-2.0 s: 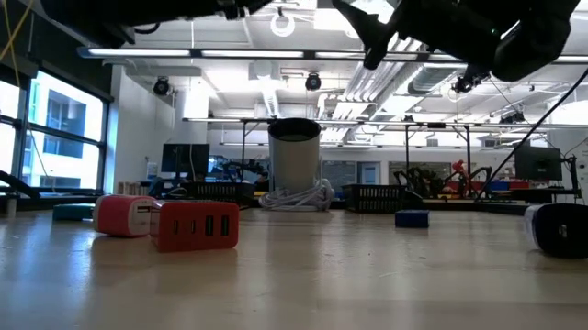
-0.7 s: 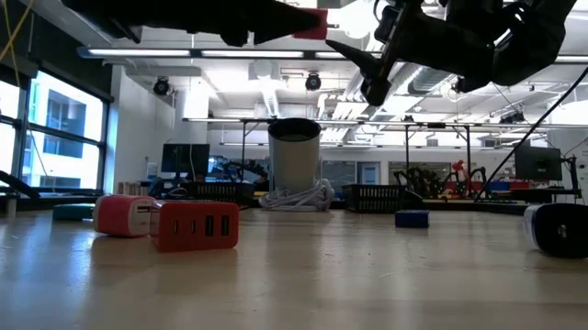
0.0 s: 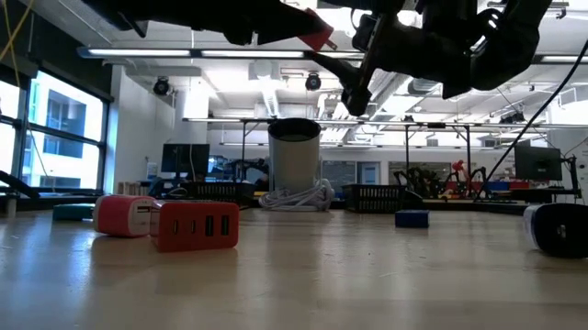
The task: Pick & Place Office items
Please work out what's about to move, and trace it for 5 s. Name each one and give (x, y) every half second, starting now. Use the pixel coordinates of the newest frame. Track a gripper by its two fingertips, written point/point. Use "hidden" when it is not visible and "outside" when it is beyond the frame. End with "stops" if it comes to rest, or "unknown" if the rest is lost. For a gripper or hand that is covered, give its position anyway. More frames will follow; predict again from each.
small red wall charger: (313, 30) (314, 23) (320, 3) (344, 16) (368, 30) (387, 47) (388, 79) (390, 87) (392, 99) (385, 125) (378, 138)
robot's left gripper: (322, 23)/(324, 25) (322, 21)/(324, 23) (321, 21)/(324, 22) (309, 0)/outside outside outside outside (238, 9)/outside (234, 15)/(229, 3) (234, 16)/(228, 5) (232, 22)/(225, 12)
robot's right gripper: (318, 0)/(305, 49) (318, 5)/(308, 36) outside/(312, 20) outside/(315, 17) outside/(357, 18) (389, 62)/(387, 75) (387, 90)/(389, 98) (381, 88)/(383, 96) (397, 113)/(399, 119) (380, 124)/(383, 127) (376, 140)/(379, 142)

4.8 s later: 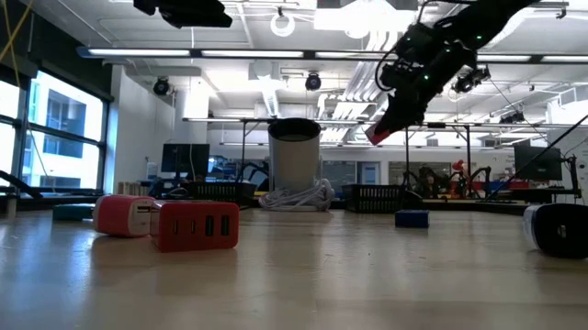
small red wall charger: (378, 133) (378, 146) (377, 161) (375, 170) (375, 170) hidden hidden hidden hidden hidden hidden
robot's left gripper: (232, 22)/(225, 11) (230, 27)/(223, 17) (230, 27)/(223, 18) (230, 27)/(223, 18) (229, 28)/(221, 18) (229, 28)/(222, 18) (228, 32)/(220, 22) (229, 36)/(222, 26) (209, 27)/(204, 17) (164, 7)/outside (148, 31)/(131, 11)
robot's right gripper: (376, 133)/(379, 135) (372, 145)/(375, 146) (377, 159)/(379, 160) (376, 170)/(378, 170) (379, 182)/(381, 181) (381, 195)/(382, 194) (374, 195)/(378, 192) (374, 175)/(378, 172) (361, 66)/(363, 80) outside/(406, 22) outside/(424, 5)

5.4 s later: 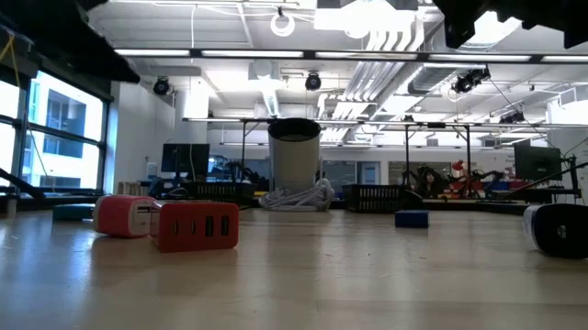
flat teal block: (74, 213) (74, 213) (74, 213) (74, 213) (74, 213) (93, 212) (93, 212) (95, 212) (95, 212) (91, 213) (89, 213)
robot's left gripper: (140, 79)/(129, 65) (100, 151)/(84, 144) (93, 183)/(73, 183) (102, 186)/(83, 185) (90, 197)/(67, 198) (99, 206)/(78, 211) (123, 181)/(104, 185) (115, 200)/(93, 207) (112, 208)/(91, 214) (109, 209)/(90, 214) (92, 225)/(76, 230)
robot's right gripper: outside outside outside/(403, 0) outside/(402, 1) outside/(403, 1) outside/(403, 2) outside/(405, 6) outside/(406, 7) stops

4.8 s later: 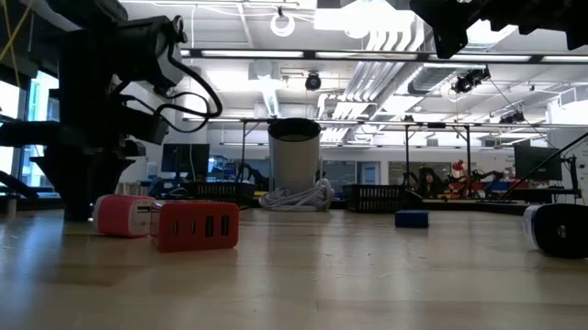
flat teal block: (89, 213) (89, 213) (130, 162) (174, 49) (210, 62) (236, 70) (244, 70) (253, 71) (259, 62) (264, 59) (270, 57)
robot's left gripper: (100, 219)/(81, 224) (100, 217)/(85, 220) (136, 170)/(125, 172) (177, 65)/(171, 56) (219, 83)/(217, 83) (244, 65)/(245, 72) (251, 75)/(251, 84) (252, 73)/(252, 82) (259, 62)/(260, 71) (262, 60)/(263, 69) (279, 65)/(280, 76)
robot's right gripper: outside/(410, 4) outside/(410, 4) outside/(407, 7) outside/(402, 16) (384, 44)/(379, 76) (348, 45)/(348, 79) (311, 41)/(315, 74) (280, 36)/(285, 71) (276, 39)/(283, 73) (274, 31)/(278, 61) (275, 34)/(278, 57)

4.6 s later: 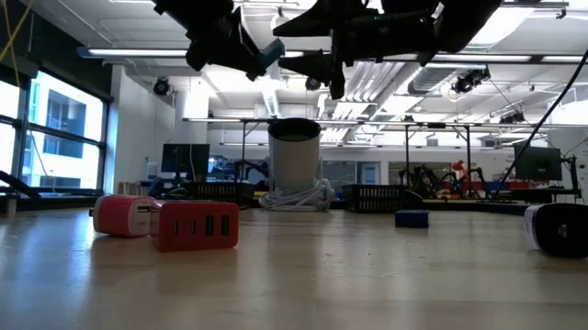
flat teal block: (266, 59) (271, 57) (275, 57) (277, 59) (278, 60) (278, 63) (279, 61) (288, 49) (296, 54) (303, 54) (296, 51)
robot's left gripper: (264, 61)/(265, 71) (279, 62)/(279, 73) (276, 54)/(277, 65) (277, 55)/(278, 66) (277, 57)/(278, 68) (277, 46)/(280, 59) outside (257, 24)/(260, 5) (240, 21)/outside (244, 30)/outside (253, 35)/outside
robot's right gripper: (275, 32)/(278, 59) (275, 36)/(278, 59) (276, 46)/(279, 68) (276, 41)/(278, 63) (277, 51)/(278, 59) (278, 52)/(279, 57) (280, 58)/(280, 63) (291, 52)/(291, 55) (298, 57)/(299, 57) (305, 61)/(305, 57) (303, 80)/(300, 74)

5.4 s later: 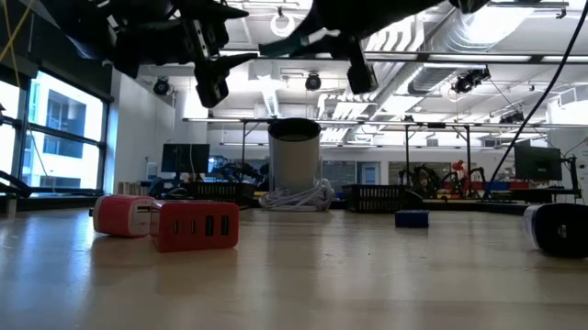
flat teal block: (283, 46) (277, 37) (274, 35) (273, 34) (272, 35) (272, 34) (274, 29) (271, 50) (258, 104) (235, 140) (227, 152)
robot's left gripper: (255, 54)/(247, 16) (257, 54)/(249, 16) (265, 65)/(259, 28) (267, 54)/(259, 15) (264, 44)/(262, 31) (264, 43)/(262, 33) (266, 43)/(263, 33) (264, 59)/(262, 50) (252, 108)/(252, 102) (228, 140)/(230, 136) (218, 149)/(220, 145)
robot's right gripper: (289, 51)/(287, 45) (285, 43)/(283, 36) (281, 38)/(279, 31) (280, 41)/(278, 34) (280, 41)/(278, 35) (280, 43)/(278, 34) (289, 31)/(286, 11) outside outside outside outside

